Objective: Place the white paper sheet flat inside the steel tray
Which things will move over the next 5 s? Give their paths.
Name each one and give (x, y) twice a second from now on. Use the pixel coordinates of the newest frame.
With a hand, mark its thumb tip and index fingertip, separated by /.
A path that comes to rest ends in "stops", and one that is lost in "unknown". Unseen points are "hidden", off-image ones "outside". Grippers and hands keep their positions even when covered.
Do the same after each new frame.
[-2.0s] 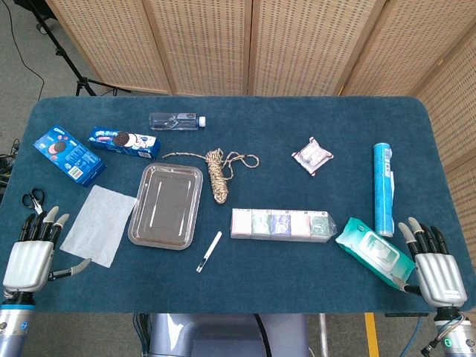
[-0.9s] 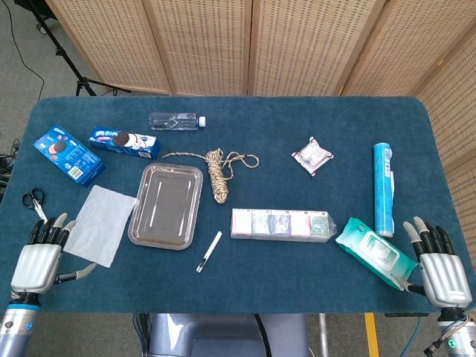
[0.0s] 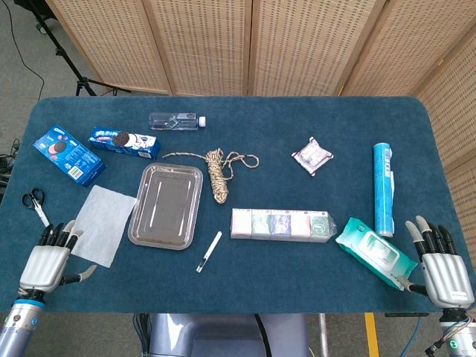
white paper sheet: (100, 225) (100, 225) (100, 225) (100, 225) (100, 225) (100, 225) (99, 225) (96, 225) (92, 228) (90, 216) (89, 202)
left robot hand: (96, 266)/(83, 231) (95, 265)/(86, 238) (91, 264)/(91, 238) (96, 268)/(97, 242) (95, 268)/(98, 242) (94, 267)/(98, 242) (91, 263)/(96, 241) (89, 260)/(94, 240) (81, 255)/(87, 237) (73, 246)/(79, 222) (74, 231)/(77, 209)

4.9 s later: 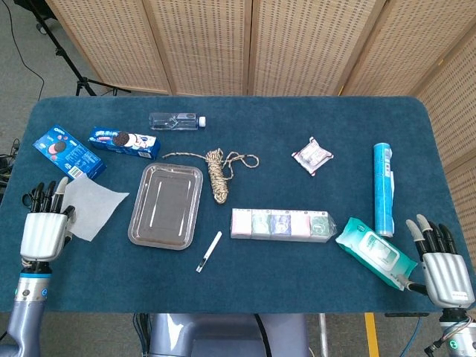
white paper sheet: (86, 206) (105, 184) (129, 195) (150, 193) (161, 197) (167, 197) (170, 199) (170, 202) stops
left robot hand: (70, 235)/(74, 212) (89, 216)/(92, 195) (115, 222)/(118, 204) (132, 222)/(136, 205) (146, 229)/(149, 213) (155, 231)/(156, 218) (159, 234)/(159, 220) (164, 237)/(160, 221) (172, 241)/(166, 217) (182, 238)/(169, 203) (181, 238)/(167, 201)

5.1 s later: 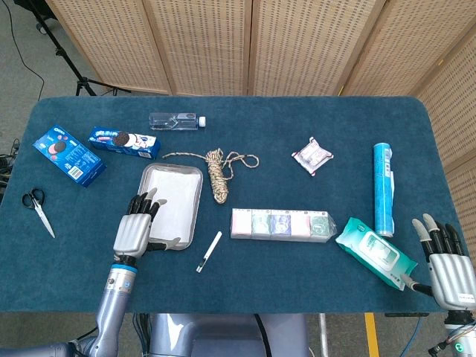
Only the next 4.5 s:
left robot hand: (180, 239)/(167, 201) (174, 228)/(167, 199) (180, 225)/(174, 198) (189, 222)/(184, 196) (193, 229)/(188, 203) (190, 235)/(187, 208) (188, 237)/(184, 210) (190, 231)/(184, 205) (178, 216)/(170, 184) (117, 240)/(100, 199)

